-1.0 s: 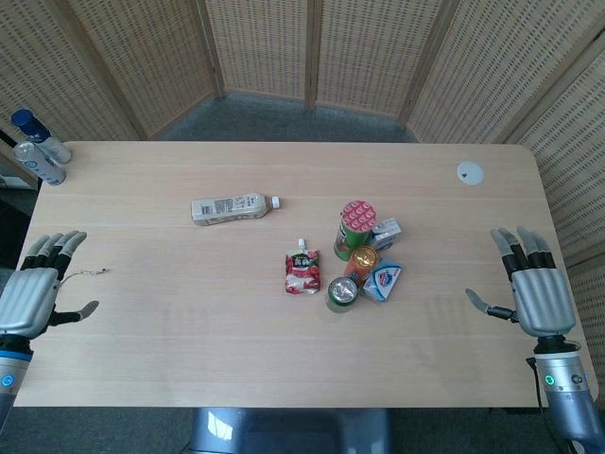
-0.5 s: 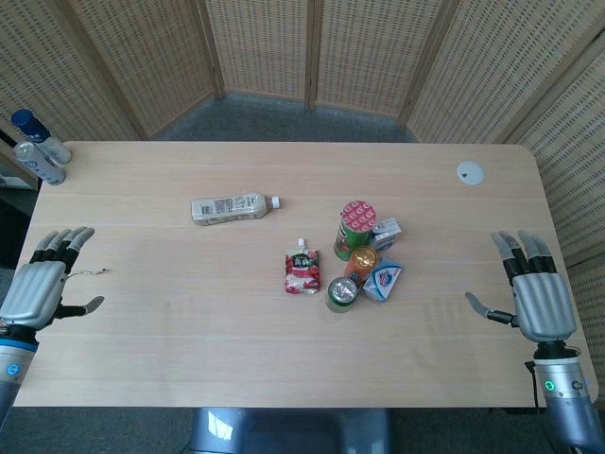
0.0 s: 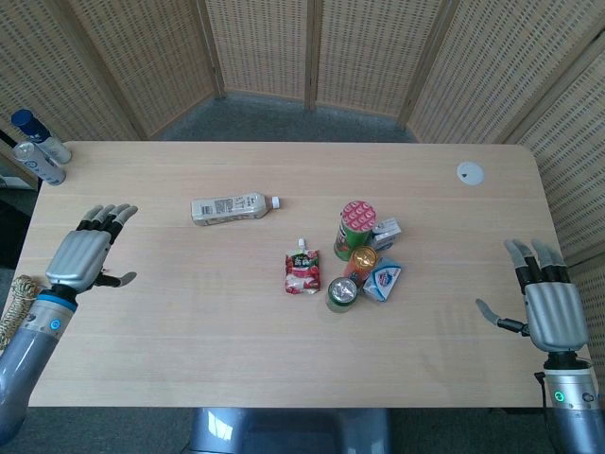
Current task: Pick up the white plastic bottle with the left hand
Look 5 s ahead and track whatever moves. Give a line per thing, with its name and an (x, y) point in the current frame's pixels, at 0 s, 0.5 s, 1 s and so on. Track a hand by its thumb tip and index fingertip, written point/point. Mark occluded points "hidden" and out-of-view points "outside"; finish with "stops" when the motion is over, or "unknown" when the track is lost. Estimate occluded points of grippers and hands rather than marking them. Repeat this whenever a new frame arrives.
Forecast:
white plastic bottle: (233, 208) (233, 208) (233, 208) (232, 211) (229, 224) (227, 233) (226, 235) (226, 235) (223, 239) (214, 250) (207, 229)
left robot hand: (135, 274)/(136, 208) (190, 247)/(190, 191) (230, 232)/(224, 185) (244, 244)/(241, 201) (237, 266)/(238, 220) (220, 275)/(221, 225) (222, 268)/(229, 217) (235, 264)/(249, 216) (229, 267)/(245, 226) (219, 263)/(233, 233) (212, 246)/(220, 209)
right robot hand: (477, 301)/(507, 241) (505, 306)/(542, 250) (523, 309)/(566, 253) (527, 309)/(570, 253) (525, 309)/(567, 253) (521, 309)/(563, 253) (529, 313)/(574, 257) (535, 314)/(583, 259) (536, 314)/(584, 259) (533, 313)/(580, 259) (523, 315)/(566, 260)

